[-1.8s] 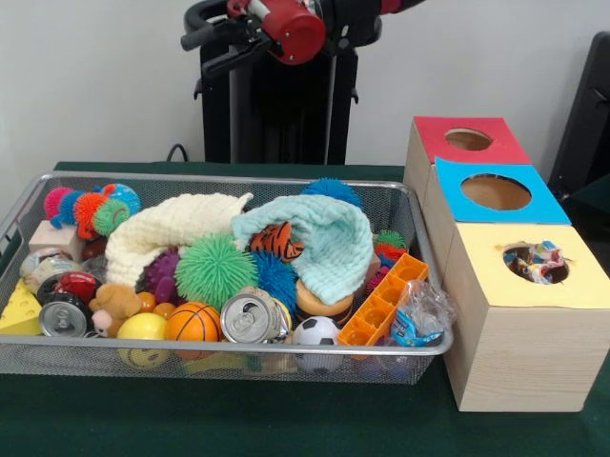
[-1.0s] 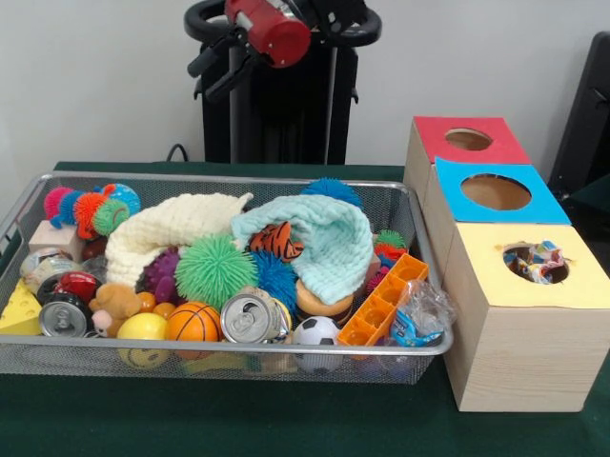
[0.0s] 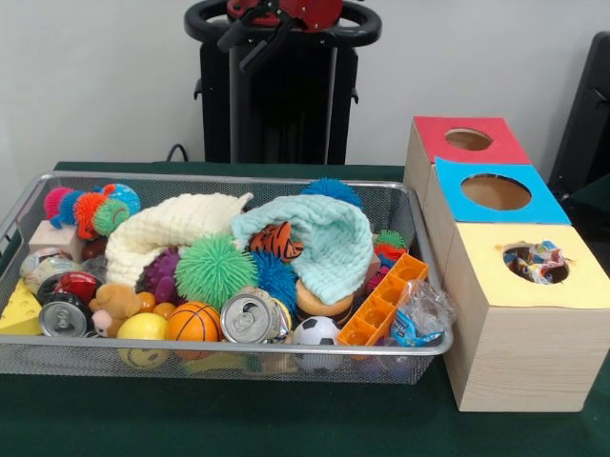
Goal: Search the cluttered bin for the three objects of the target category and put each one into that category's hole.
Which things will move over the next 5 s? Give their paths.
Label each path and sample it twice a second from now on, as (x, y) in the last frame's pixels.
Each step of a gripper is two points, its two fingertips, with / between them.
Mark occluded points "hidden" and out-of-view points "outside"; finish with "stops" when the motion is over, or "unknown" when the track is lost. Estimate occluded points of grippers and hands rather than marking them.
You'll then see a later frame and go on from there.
mint green cloth: (313, 240) (313, 240) (313, 240) (313, 240) (315, 241) (327, 242) (328, 243) (331, 245) (333, 247) (322, 239) (293, 214)
orange striped tiger toy: (276, 243) (276, 243) (276, 243) (276, 243) (279, 242) (289, 246) (291, 247) (293, 249) (294, 250) (289, 249) (274, 242)
gripper: (234, 57)/(216, 38) (276, 90)/(255, 73) (288, 142)/(267, 125) (303, 194)/(282, 177) (315, 228)/(292, 213) (334, 242)/(310, 229) (333, 243)/(312, 232) (330, 240)/(330, 239) (331, 237)/(331, 237) (320, 217)/(319, 217) (284, 180)/(284, 179)

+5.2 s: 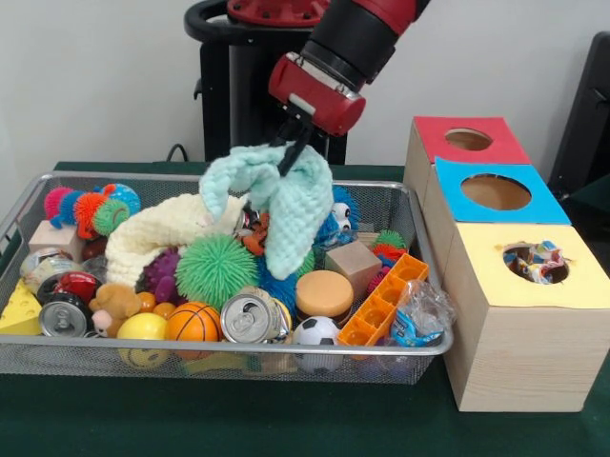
mint green cloth: (274, 200) (238, 179) (199, 148) (175, 126) (163, 116) stops
gripper: (266, 161)/(265, 161) (234, 135)/(234, 135) (200, 104)/(199, 104) (177, 81)/(177, 80) (165, 70)/(165, 70) stops

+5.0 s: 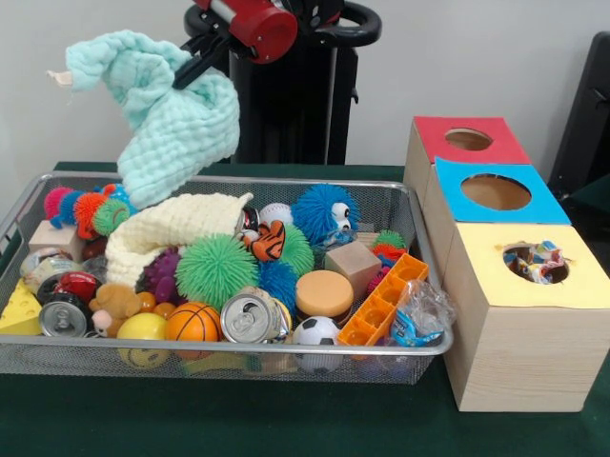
mint green cloth: (160, 112) (161, 117) (168, 140) (189, 176) (220, 195) (243, 213) (248, 234) stops
gripper: (164, 69)/(164, 68) (164, 69)/(164, 68) (168, 87)/(168, 87) (182, 138)/(181, 138) (220, 157)/(219, 157) (238, 176)/(237, 175) (260, 187)/(235, 167) (272, 169)/(246, 148) (224, 120)/(197, 94) (187, 121)/(159, 94) (146, 182)/(120, 157)

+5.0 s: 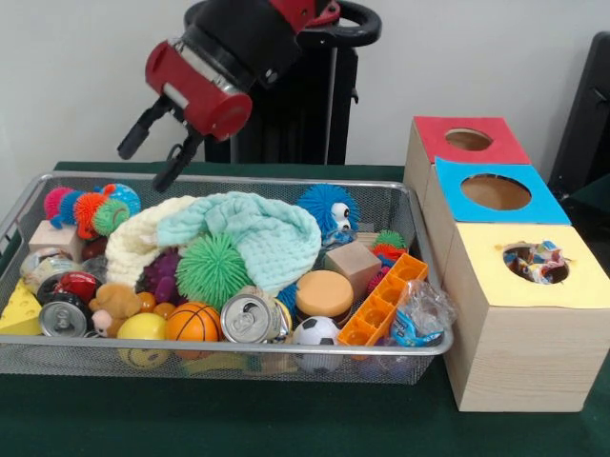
crushed silver can: (254, 317) (254, 317) (260, 317) (282, 317) stops
long orange building block: (383, 305) (383, 305) (380, 304) (368, 303) stops
gripper: (146, 184)/(120, 159) (171, 270)/(145, 248) (225, 307)/(197, 288) (236, 313)/(207, 295) (237, 313)/(207, 295) (238, 312)/(207, 295) (240, 308)/(206, 289) (221, 298)/(185, 277) (193, 286)/(157, 263) (191, 285)/(155, 262) (181, 276)/(145, 254)

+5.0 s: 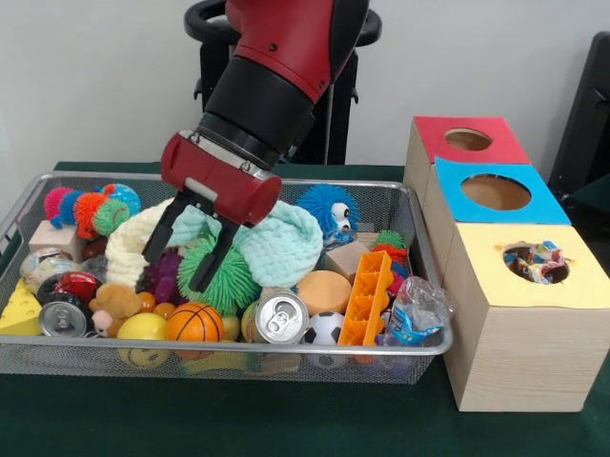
gripper: (181, 277)/(146, 254) (184, 257)/(151, 237) (223, 249)/(195, 231) (257, 253)/(229, 236) (264, 272)/(235, 255) (249, 295)/(219, 277) (237, 301)/(207, 281) (214, 283)/(184, 262) (182, 261)/(154, 238) (171, 256)/(144, 232) (160, 257)/(134, 233)

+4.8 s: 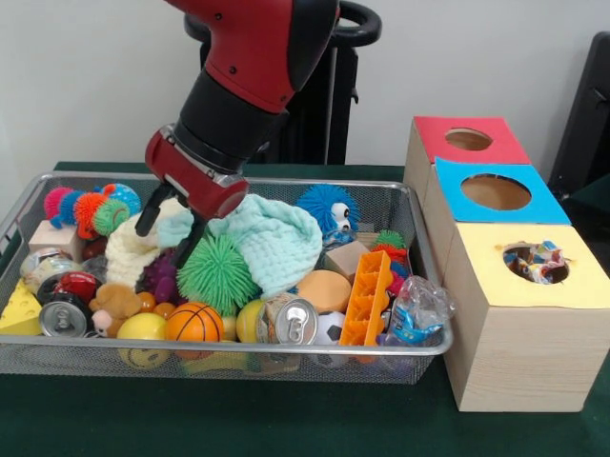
gripper: (163, 257)/(137, 233) (162, 257)/(136, 233) (171, 264)/(146, 240) (179, 265)/(154, 242) (188, 267)/(163, 245) (194, 266)/(169, 243) (208, 270)/(184, 249) (220, 274)/(196, 253) (210, 267)/(210, 267) (211, 268)/(211, 268) (197, 251)/(197, 251)

